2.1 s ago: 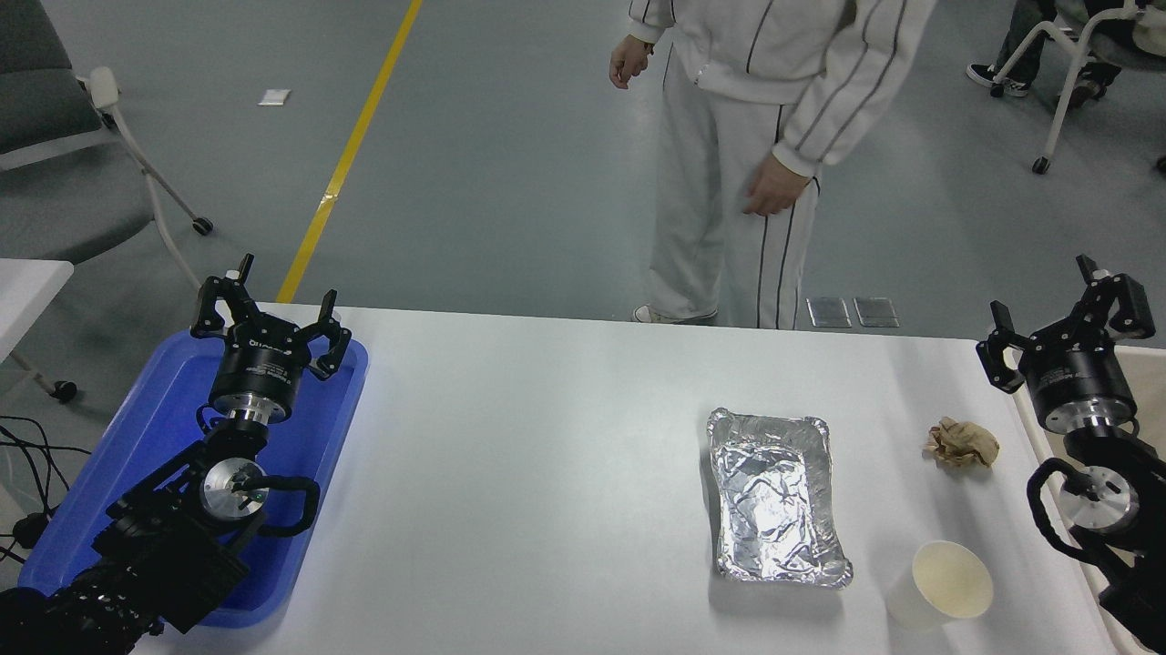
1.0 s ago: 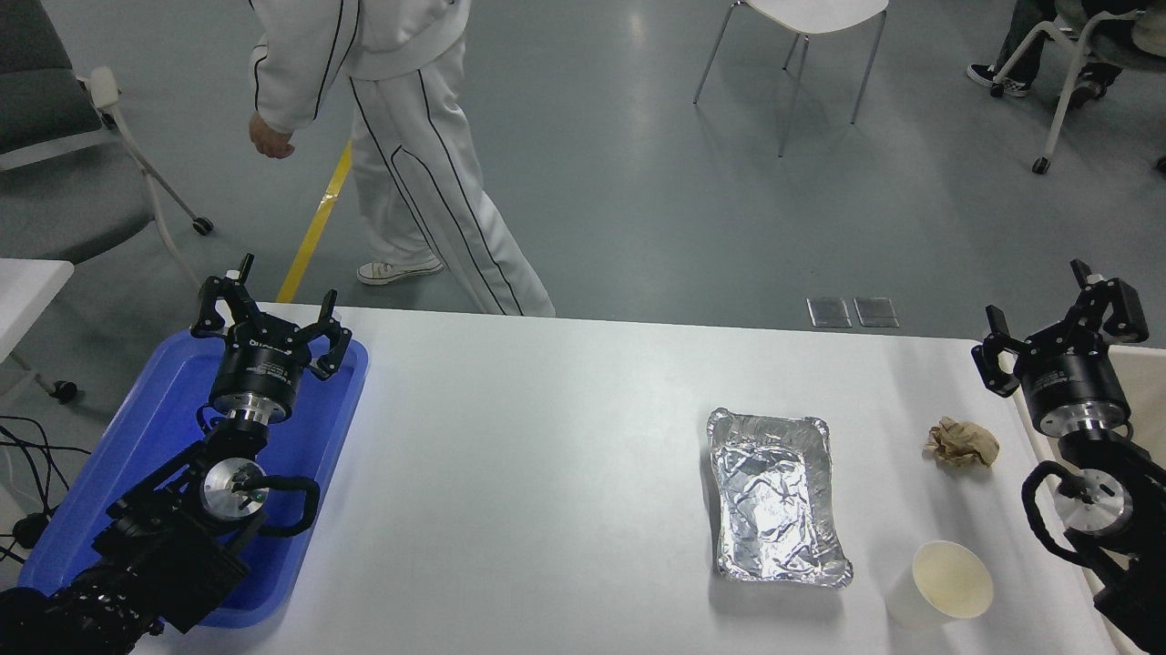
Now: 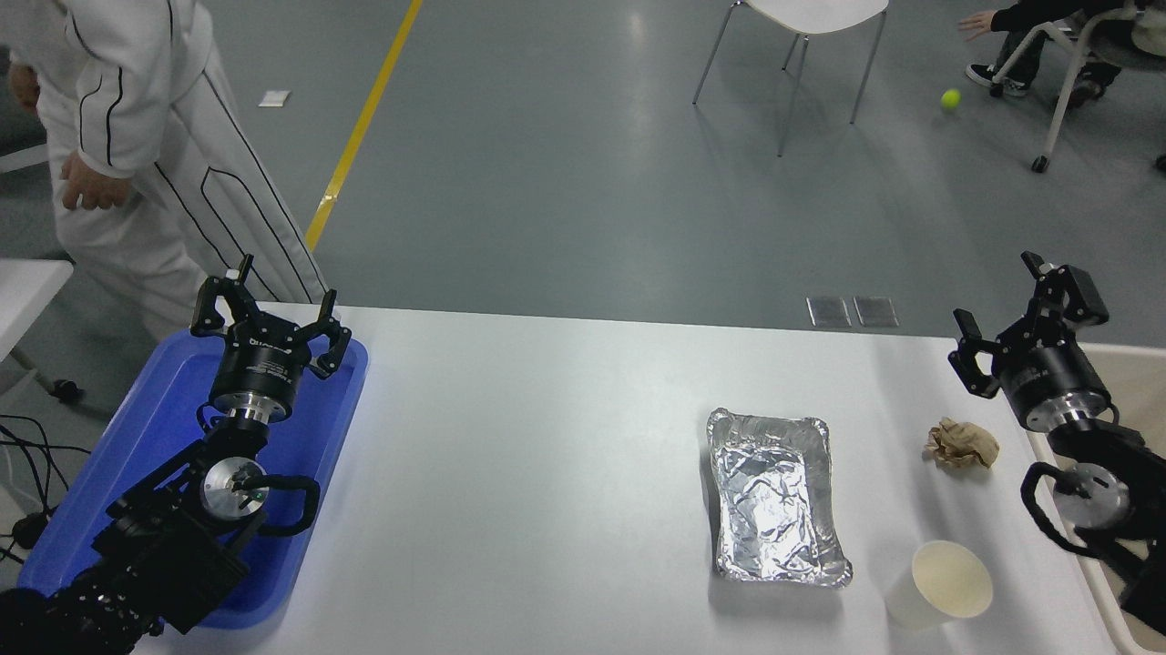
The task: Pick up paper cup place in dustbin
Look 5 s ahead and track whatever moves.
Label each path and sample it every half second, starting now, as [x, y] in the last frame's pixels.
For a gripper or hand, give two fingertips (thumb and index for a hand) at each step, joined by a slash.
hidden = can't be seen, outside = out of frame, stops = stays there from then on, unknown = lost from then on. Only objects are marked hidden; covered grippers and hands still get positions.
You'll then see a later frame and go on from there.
yellow-green tennis ball: [949, 100] hidden [973, 55] [989, 3] [990, 21] [1016, 47] [1059, 31] [987, 64] [978, 78] [960, 102] [1004, 78]
right hand of person in white: [64, 175]/[66, 206] [147, 124]/[185, 141] [101, 104]/[122, 115] [92, 106]/[109, 116] [75, 93]/[99, 104] [60, 85]/[86, 95] [62, 93]/[89, 98] [48, 127]/[73, 133] [36, 148]/[60, 156] [29, 153]/[53, 162] [27, 155]/[51, 164]
hand of person in black: [967, 35]/[958, 24] outside [984, 47]/[969, 60] outside [1017, 12]/[1011, 5] [1023, 19]/[1017, 14] [1052, 27]/[1052, 43] [1000, 49]/[998, 65] [996, 52]/[991, 65] [987, 57]/[978, 65] [1009, 61]/[1002, 74]
robot's right gripper: [1010, 252]/[950, 306] [979, 257]/[968, 322] [972, 288]/[1015, 342] [971, 311]/[1049, 346] [1026, 286]/[1131, 290] [1050, 267]/[1164, 259] [1084, 295]/outside [1032, 446]/[1135, 453] [996, 547]/[1081, 565] [956, 553]/[1029, 568] [955, 573]/[1027, 585]

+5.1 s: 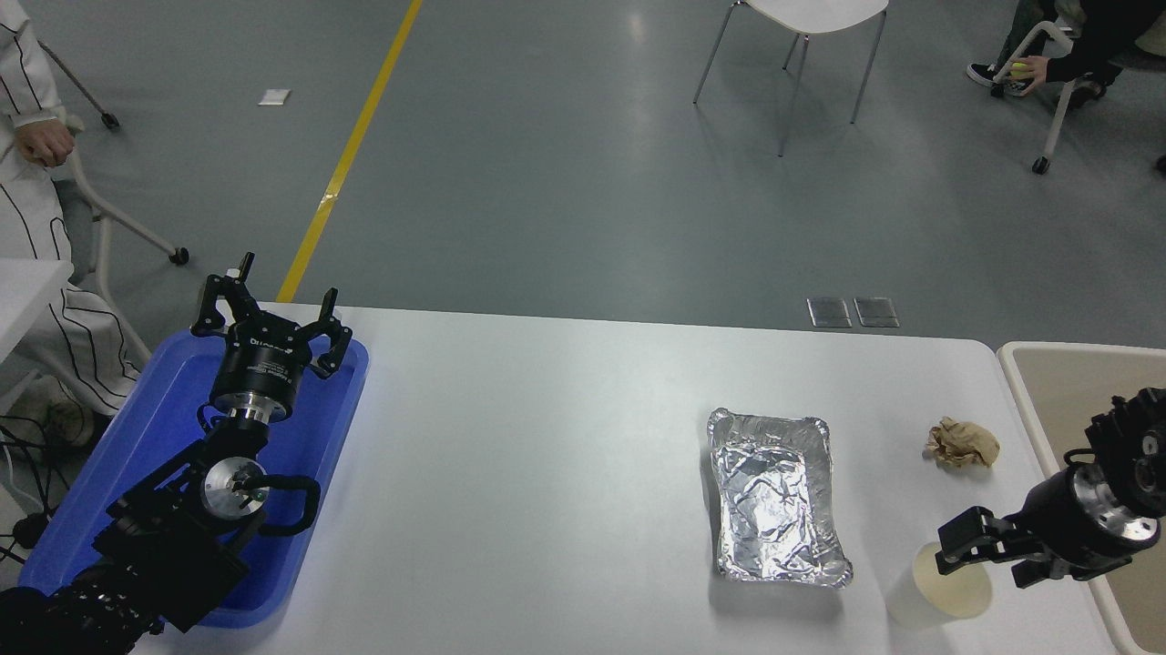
white paper cup: [940, 586] [936, 586] [923, 581] [946, 542] [988, 448] [1011, 372] [1063, 349] [1120, 348] hidden hidden hidden
yellow-green tennis ball: [1018, 69] [1040, 93] hidden [978, 72] [969, 89] [967, 85] hidden hidden [973, 50] [1008, 73] hidden
hand of person in black: [1017, 62]/[1011, 76] [1035, 86]/[1027, 95] outside [986, 61]/[982, 73] [988, 53]/[980, 60] [998, 61]/[991, 72] outside outside [979, 38]/[971, 49] [982, 49]/[971, 60] outside
robot's right gripper: [949, 577]/[1020, 589] [961, 596]/[967, 597] [963, 604]/[963, 604] [992, 557]/[992, 557] [1044, 465]/[1044, 465] [1072, 374]/[1072, 374] [1102, 362]/[1102, 362] outside outside outside outside

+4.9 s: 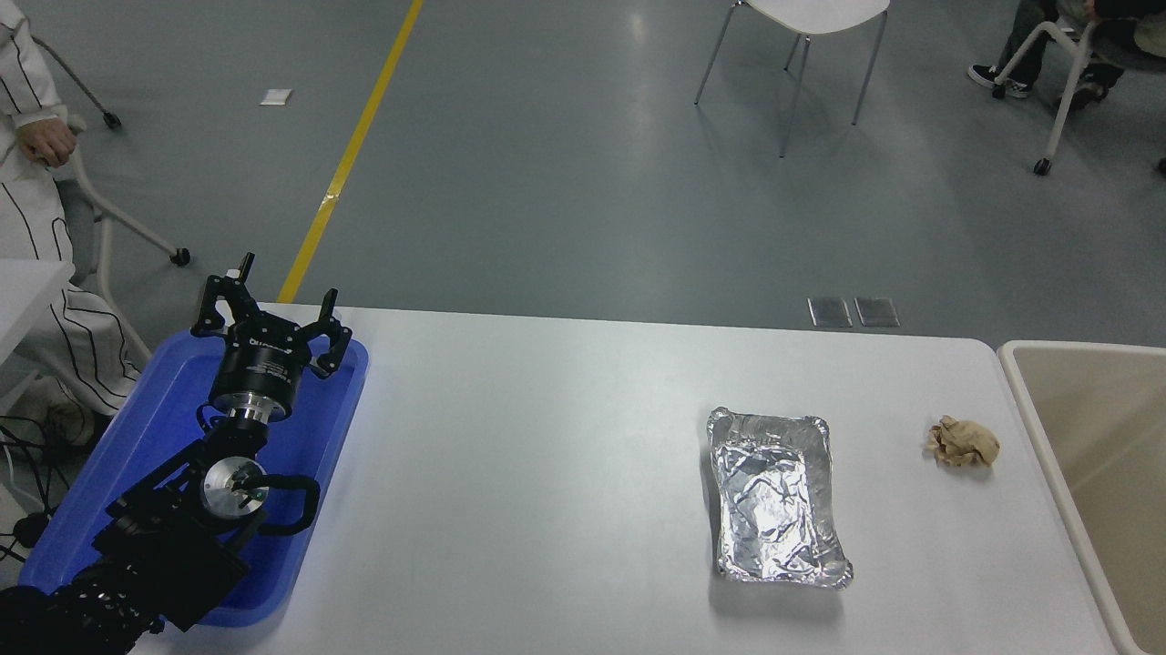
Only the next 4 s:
yellow-green tennis ball: hidden hidden [1017, 4] [961, 94] [972, 80] [1001, 32] [1031, 35] hidden [1000, 0]
hand of person in black: outside outside outside [978, 35]/[969, 42] [1000, 36]/[993, 45] [1027, 19]/[1020, 14] [1033, 42]/[1020, 47] outside outside
robot's right gripper: outside outside outside outside outside outside [1101, 424]/outside [1031, 388]/[1135, 418] [947, 291]/[1053, 300]

